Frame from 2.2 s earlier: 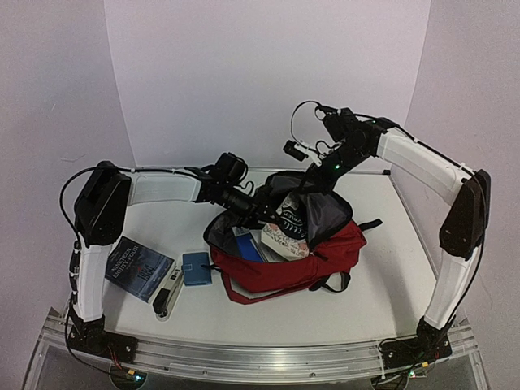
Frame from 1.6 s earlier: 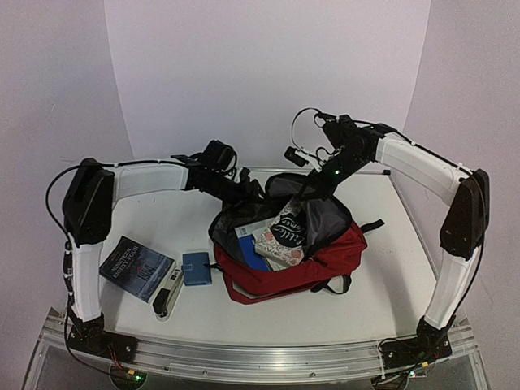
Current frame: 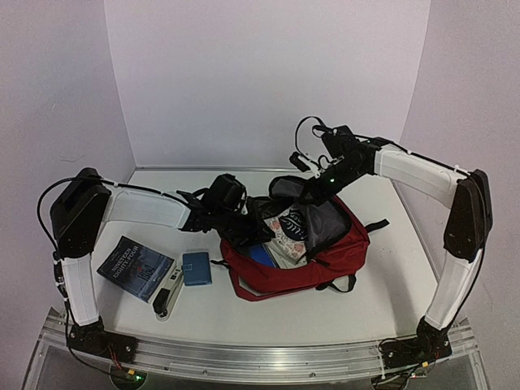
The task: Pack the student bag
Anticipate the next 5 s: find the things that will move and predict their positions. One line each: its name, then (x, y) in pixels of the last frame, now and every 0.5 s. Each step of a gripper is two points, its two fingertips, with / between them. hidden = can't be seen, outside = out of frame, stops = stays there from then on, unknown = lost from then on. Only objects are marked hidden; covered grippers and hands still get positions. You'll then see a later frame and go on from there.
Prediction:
floral Little Women book: (292, 232) (289, 229) (290, 228) (291, 228) (292, 223) (292, 223) (293, 224) (294, 231) (308, 233) (318, 229) (319, 228)
robot's left gripper: (270, 238)/(273, 236) (260, 223)/(262, 222) (251, 239)/(266, 226) (262, 234)/(274, 223) (265, 222)/(271, 217) (264, 214)/(276, 206) (263, 218)/(275, 210) (273, 218)/(273, 218) (282, 224)/(283, 224) (293, 222)/(304, 212) (218, 226)/(245, 205)
robot's right gripper: (301, 201)/(301, 201) (305, 203)/(305, 203) (305, 203)/(305, 203) (305, 203)/(305, 203) (305, 204)/(305, 204) (305, 204)/(305, 204) (305, 204)/(305, 204) (306, 204)/(306, 204) (306, 203)/(306, 203) (317, 195)/(317, 195) (313, 202)/(328, 191)

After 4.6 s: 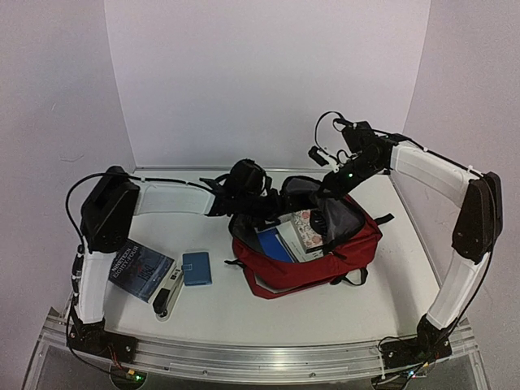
dark blue Nineteen Eighty-Four book: (136, 269) (136, 269) (136, 269) (136, 269) (143, 254) (156, 225) (171, 215) (183, 209) (193, 210) (202, 210) (210, 213)
robot's left gripper: (279, 222)/(298, 209) (192, 249)/(218, 226) (127, 295)/(147, 266) (118, 310)/(134, 282) (136, 277)/(151, 254) (178, 234)/(190, 225) (202, 230)/(219, 221) (155, 203)/(178, 187) (150, 206)/(171, 195) (172, 209)/(187, 206) (181, 226)/(195, 219)
robot's right gripper: (320, 195)/(320, 195) (312, 203)/(329, 190) (310, 189)/(330, 179) (309, 182)/(327, 174) (308, 184)/(325, 177) (309, 186)/(325, 179) (302, 180)/(319, 176) (285, 202)/(301, 196) (248, 201)/(265, 192) (222, 187)/(243, 187) (208, 194)/(232, 192)

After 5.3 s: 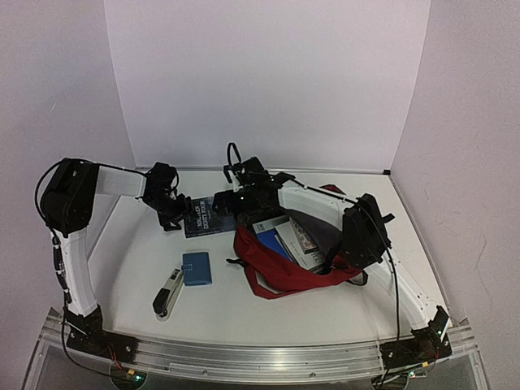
red backpack: (305, 241) (306, 241) (310, 241) (314, 242) (317, 243) (317, 243) (319, 244) stops
floral Little Women book: (318, 228) (318, 228) (321, 229) (325, 231) (327, 232) (327, 232) (330, 232) stops
dark blue Nineteen Eighty-Four book: (214, 215) (214, 215) (219, 214) (224, 212) (228, 211) (228, 212) (230, 209) (234, 196) (239, 174) (244, 153) (243, 149)
robot's left gripper: (181, 228)/(198, 217) (184, 226)/(201, 212) (193, 215)/(200, 207) (208, 200)/(215, 191) (192, 214)/(205, 200) (199, 212)/(210, 200) (202, 209)/(206, 203) (201, 203)/(207, 194) (180, 192)/(194, 174) (175, 177)/(187, 155) (198, 175)/(205, 150)
robot's right gripper: (215, 207)/(240, 203) (224, 203)/(247, 201) (220, 209)/(237, 210) (219, 211)/(235, 213) (237, 195)/(257, 198) (243, 199)/(259, 201) (245, 200)/(254, 203) (246, 204)/(248, 204) (238, 177)/(240, 178) (260, 133)/(261, 135) (261, 134)/(262, 136)

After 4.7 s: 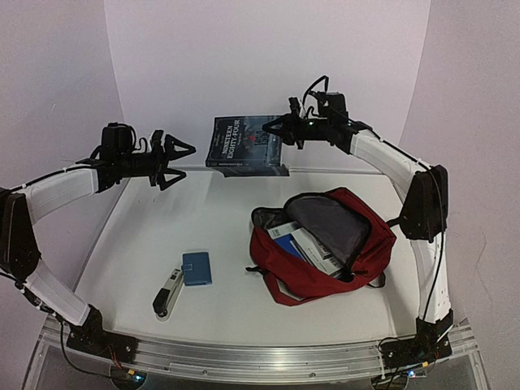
dark blue Nineteen Eighty-Four book: (246, 145) (241, 152) (241, 148) (242, 147) (245, 146) (245, 149) (248, 148) (257, 146) (258, 147) (257, 157) (241, 182)
robot's left gripper: (185, 174)/(194, 150) (201, 177)/(207, 151) (207, 167)/(209, 151) (206, 155)/(206, 149) (218, 154)/(218, 150) (218, 154)/(219, 151) (223, 151)/(224, 148) (226, 149)/(227, 145) (230, 149)/(230, 142) (233, 153)/(233, 150) (217, 191)/(217, 188)
robot's right gripper: (264, 130)/(265, 132) (260, 135)/(261, 137) (261, 135)/(262, 137) (264, 136)/(265, 139) (265, 131)/(267, 139) (294, 124)/(299, 149) (285, 144)/(291, 168) (283, 145)/(292, 169) (288, 146)/(288, 148) (287, 148)/(288, 151) (304, 186)/(315, 189)

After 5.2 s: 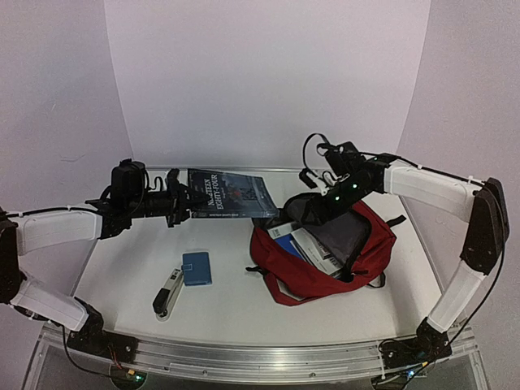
red backpack: (322, 245) (321, 245) (317, 244) (310, 242) (310, 241) stops
floral Little Women book: (333, 233) (332, 233) (327, 232) (319, 229) stops
dark blue Nineteen Eighty-Four book: (231, 196) (229, 196) (233, 202) (250, 216) (270, 219) (273, 218) (275, 217) (297, 209) (298, 218) (293, 225) (293, 225)
robot's left gripper: (208, 202)/(209, 198) (207, 204)/(208, 200) (208, 207)/(209, 203) (231, 228)/(233, 224) (247, 221)/(249, 218) (249, 219)/(251, 215) (255, 219)/(257, 216) (281, 217)/(288, 209) (267, 221)/(274, 216) (283, 216)/(291, 209) (250, 225)/(270, 213)
robot's right gripper: (304, 221)/(317, 215) (312, 237)/(321, 227) (306, 209)/(306, 209) (303, 201)/(303, 201) (303, 200)/(303, 200) (304, 198)/(304, 198) (305, 197)/(305, 197) (302, 190)/(302, 190) (303, 199)/(303, 199) stops

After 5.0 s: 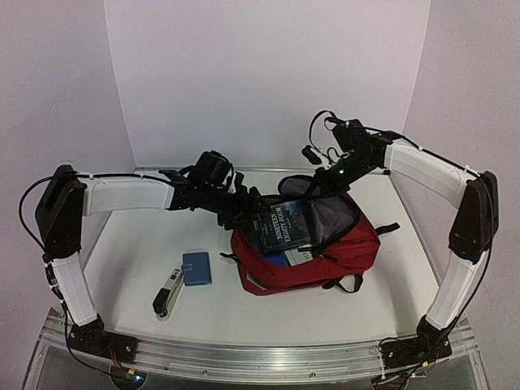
dark blue Nineteen Eighty-Four book: (293, 225) (298, 223) (323, 218) (327, 211) (326, 210) (325, 214) (325, 216) (326, 218) (326, 219) (326, 219) hidden
robot's left gripper: (250, 223)/(270, 211) (263, 235)/(273, 229) (302, 219)/(304, 217) (302, 211)/(310, 205) (258, 212)/(277, 201) (230, 223)/(250, 214) (238, 231)/(253, 224) (238, 231)/(253, 224) (238, 231)/(253, 224) (238, 234)/(251, 227) (237, 234)/(245, 229)
robot's right gripper: (306, 197)/(306, 197) (306, 197)/(306, 197) (306, 188)/(306, 188) (310, 171)/(310, 171) (307, 204)/(307, 204) (331, 200)/(331, 200) (307, 208)/(314, 203) (345, 195)/(356, 195) (347, 211)/(354, 210) (324, 201)/(324, 201) (288, 210)/(295, 207)

